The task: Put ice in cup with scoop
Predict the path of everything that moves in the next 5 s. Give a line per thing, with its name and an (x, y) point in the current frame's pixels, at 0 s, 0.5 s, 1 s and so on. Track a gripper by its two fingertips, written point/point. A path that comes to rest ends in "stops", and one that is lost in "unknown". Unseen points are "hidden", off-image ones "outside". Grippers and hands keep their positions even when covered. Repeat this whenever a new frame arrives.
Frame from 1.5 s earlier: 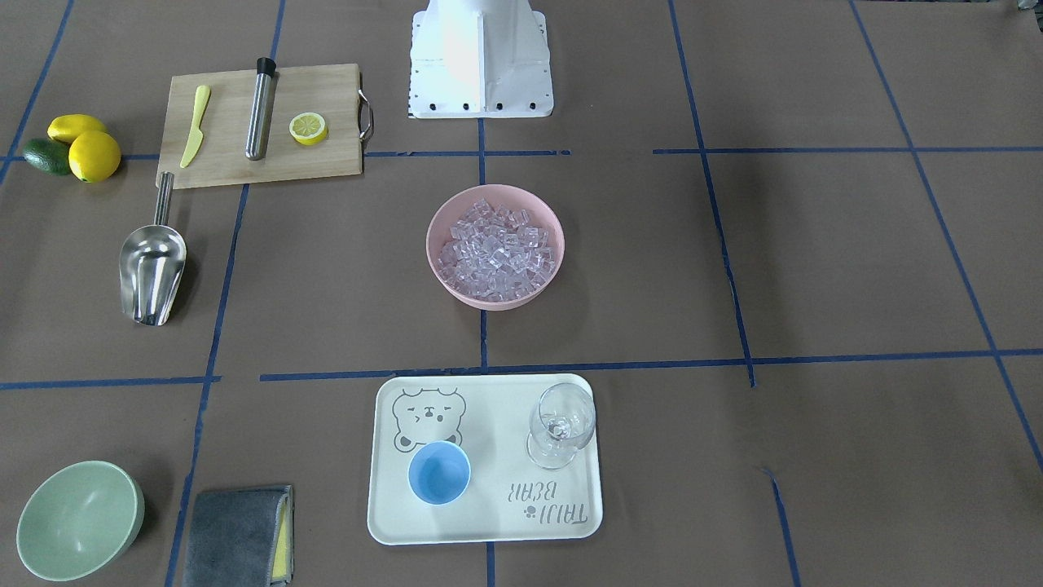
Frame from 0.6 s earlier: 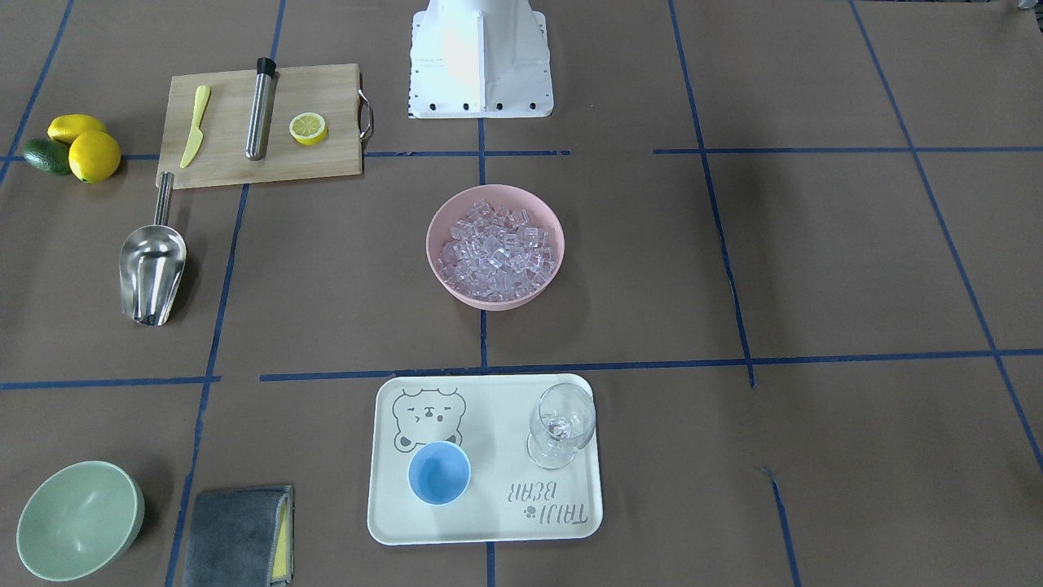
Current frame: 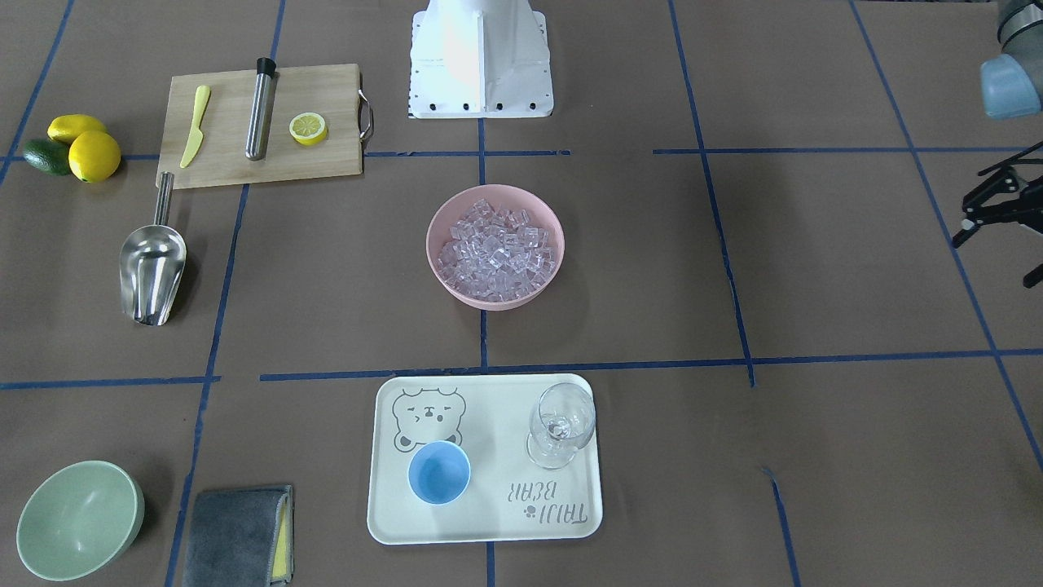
robot's left gripper: (1030, 283)/(963, 247) (883, 291)/(834, 243) (796, 286)/(760, 232) (771, 287)/(738, 233) (769, 287)/(736, 233) (769, 289)/(736, 235) stops
robot's right gripper: outside outside (20, 245)/outside (101, 198)/(42, 199) (167, 195)/(111, 194) (191, 209)/(137, 209) (193, 210)/(148, 211) (181, 211)/(167, 211) (181, 207)/(169, 207) (163, 207)/(149, 211) (169, 225)/(152, 230)

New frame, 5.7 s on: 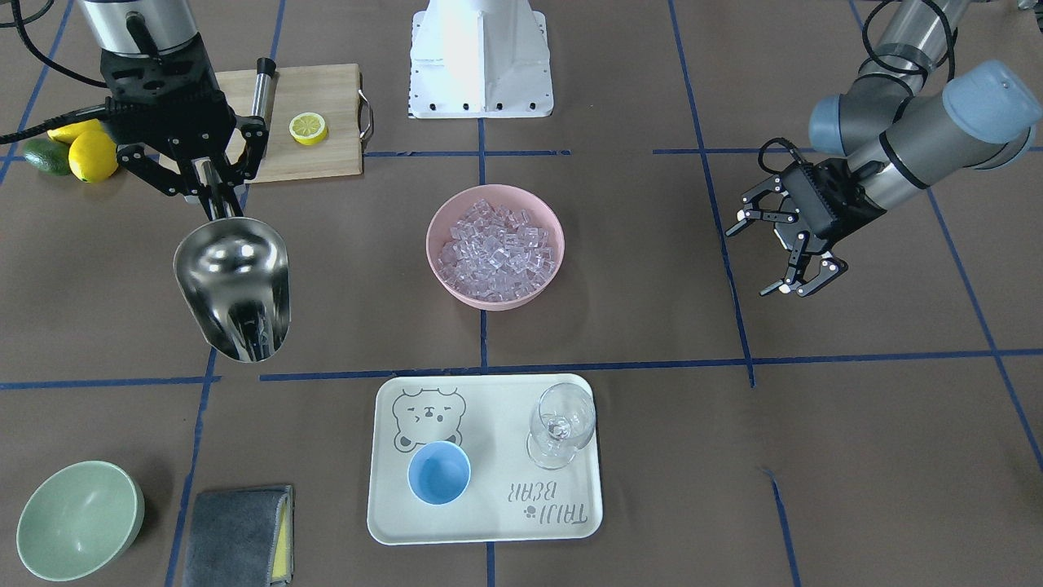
metal scoop: (230, 269) (260, 260) (291, 251) (323, 236) (347, 220) (358, 211) (369, 202) (374, 205) (379, 208) (384, 206) (391, 208)
robot's left gripper: (763, 294)/(731, 240) (760, 293)/(729, 239) (743, 291)/(715, 236) (696, 282)/(674, 227) (635, 280)/(619, 228) (601, 269)/(588, 218) (582, 269)/(570, 220) (578, 280)/(566, 232) stops
robot's right gripper: (237, 217)/(217, 221) (240, 226)/(221, 232) (227, 223)/(211, 231) (274, 200)/(262, 209) (284, 183)/(275, 193) (288, 174)/(280, 185) (294, 168)/(287, 180) (308, 171)/(301, 183) (306, 184)/(302, 197) (320, 189)/(318, 203) (330, 194)/(328, 208)

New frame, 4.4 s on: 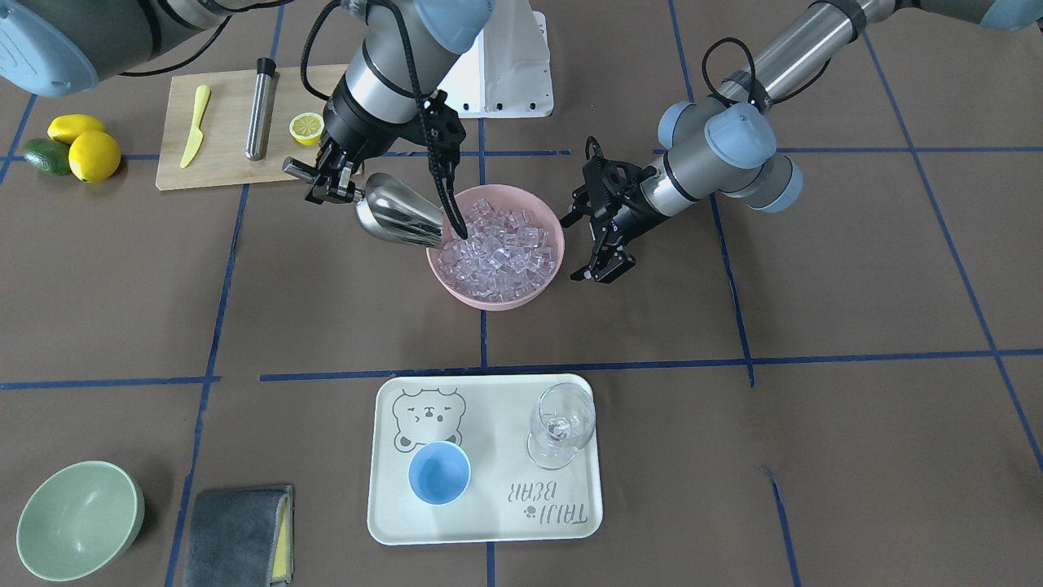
metal scoop: (383, 205) (390, 208) (396, 210) (405, 211) (413, 212) (424, 216) (436, 221) (434, 226) stops
robot's right gripper: (315, 187)/(314, 200) (331, 195)/(330, 209) (333, 188)/(332, 202) (345, 185)/(345, 199) (356, 189)/(355, 202) (369, 191)/(369, 205) (382, 200)/(382, 213) (382, 214)/(383, 226) (368, 222)/(368, 234) (367, 230)/(366, 241) (372, 232)/(371, 243)

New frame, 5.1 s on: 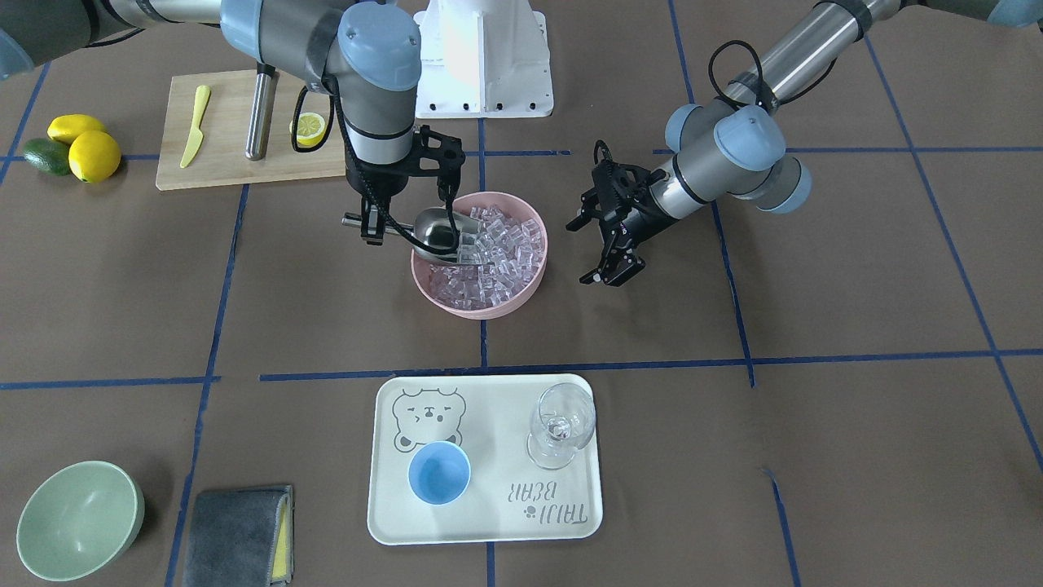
metal scoop: (430, 233) (434, 235) (436, 237) (432, 237) (427, 240) (417, 256) (374, 301) (319, 355) (326, 368) (348, 370) (365, 386)
portion of clear ice cubes: (476, 246) (479, 245) (478, 245) (469, 245) (459, 247) (436, 267) (387, 313) (328, 370) (333, 381) (355, 383) (378, 406)
robot's left gripper: (583, 283)/(570, 235) (584, 284)/(571, 235) (586, 285)/(573, 237) (589, 288)/(576, 239) (606, 295)/(591, 246) (664, 308)/(642, 258) (794, 327)/(751, 277) (1002, 320)/(932, 280) outside/(1030, 264) outside/(1041, 254) outside/(1041, 252)
robot's right gripper: (376, 232)/(375, 243) (383, 236)/(381, 248) (382, 237)/(380, 249) (374, 239)/(371, 251) (366, 237)/(362, 251) (360, 244)/(353, 258) (295, 280)/(283, 292) (269, 305)/(254, 315) (305, 314)/(291, 322) (320, 296)/(305, 303) (349, 307)/(333, 314)

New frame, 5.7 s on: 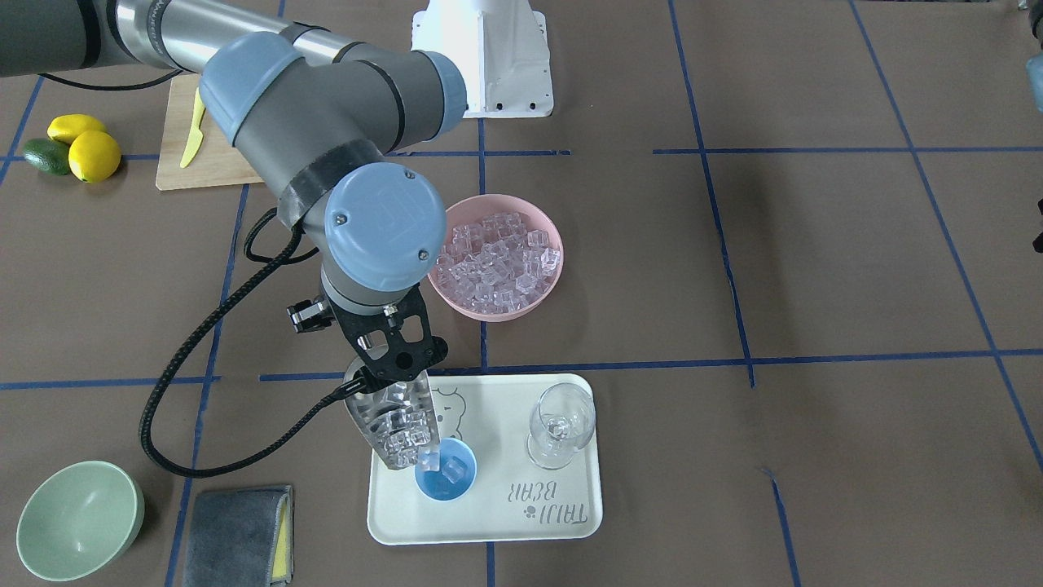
metal scoop: (389, 408) (377, 410) (365, 412) (353, 414) (248, 350) (140, 282) (144, 274) (147, 267) stops
portion of clear ice cubes: (409, 439) (422, 451) (436, 464) (449, 477) stops
robot's right gripper: (357, 311)/(341, 317) (360, 309)/(344, 316) (367, 300)/(351, 306) (325, 309)/(308, 315) (233, 277)/(214, 280) (171, 206)/(153, 204) (156, 204)/(141, 202) (169, 200)/(155, 199) (183, 208)/(169, 207) (185, 210)/(172, 208) (191, 211)/(168, 209)

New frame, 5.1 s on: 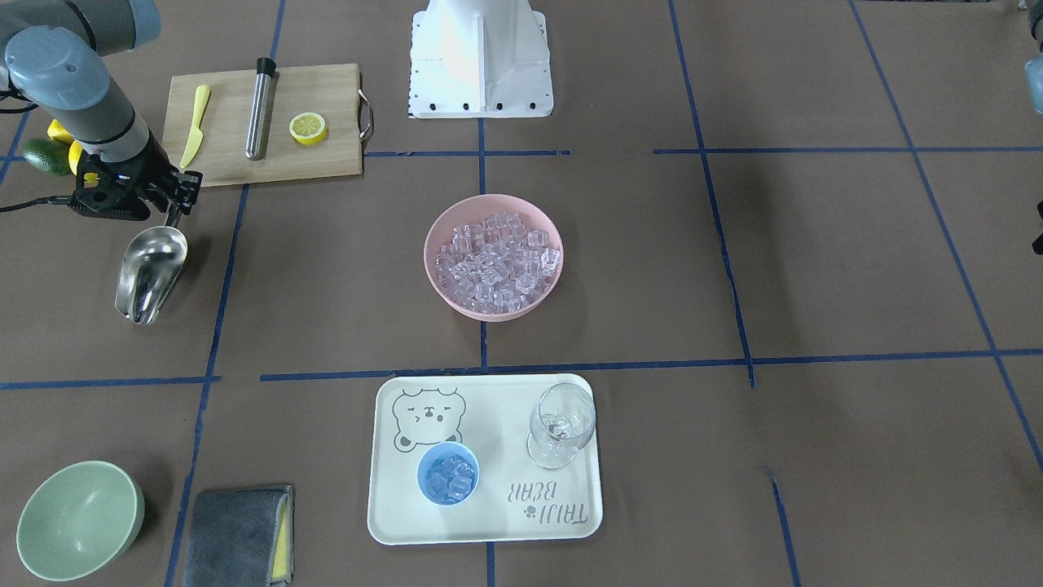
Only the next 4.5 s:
robot's left gripper: outside/(1039, 252) outside/(1039, 252) outside/(1040, 250) outside outside outside stops
robot's right gripper: (196, 211)/(164, 208) (200, 198)/(139, 198) (52, 198)/outside outside outside outside outside outside outside outside

